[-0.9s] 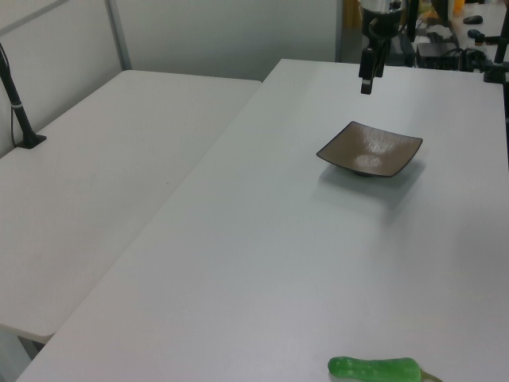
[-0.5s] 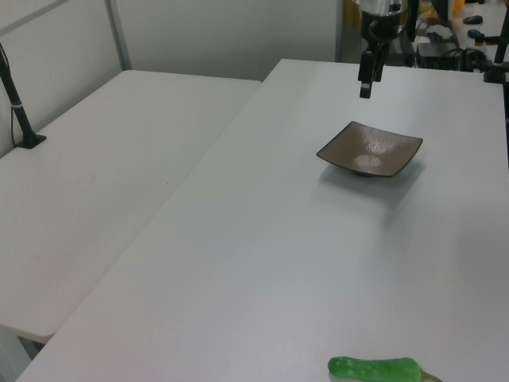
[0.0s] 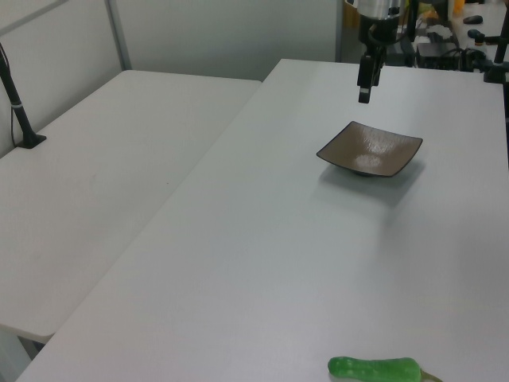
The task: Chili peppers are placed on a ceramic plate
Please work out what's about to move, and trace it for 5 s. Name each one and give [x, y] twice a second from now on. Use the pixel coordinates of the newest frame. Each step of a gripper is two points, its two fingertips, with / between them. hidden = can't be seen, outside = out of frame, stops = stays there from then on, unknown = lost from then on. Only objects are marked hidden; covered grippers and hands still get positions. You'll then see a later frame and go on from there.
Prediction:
green chili pepper: [379, 370] [379, 370] [379, 370] [379, 370] [379, 370] [379, 370] [380, 368] [366, 344] [344, 286] [341, 190] [358, 138]
gripper: [373, 85]/[364, 101] [367, 113]/[363, 130] [370, 182]/[373, 204] [385, 281]/[393, 313] [380, 339]/[389, 376] [374, 345]/outside [374, 359]/[379, 378] [374, 361]/[378, 377] [339, 283]/[342, 296] [333, 176]/[336, 185] [354, 132]/[359, 139]

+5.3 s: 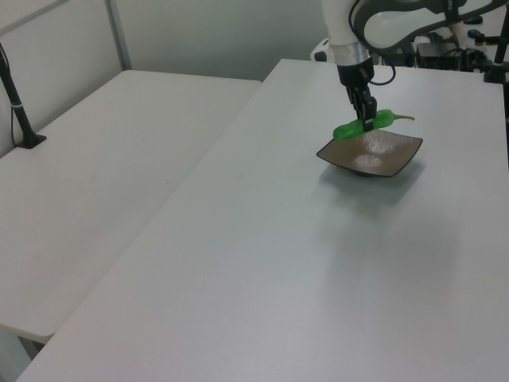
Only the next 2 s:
green chili pepper: [367, 125] [364, 150] stops
gripper: [363, 121]/[369, 128] [360, 114]/[370, 130] [366, 101]/[362, 119] [383, 79]/[377, 95] [387, 86]/[383, 105]

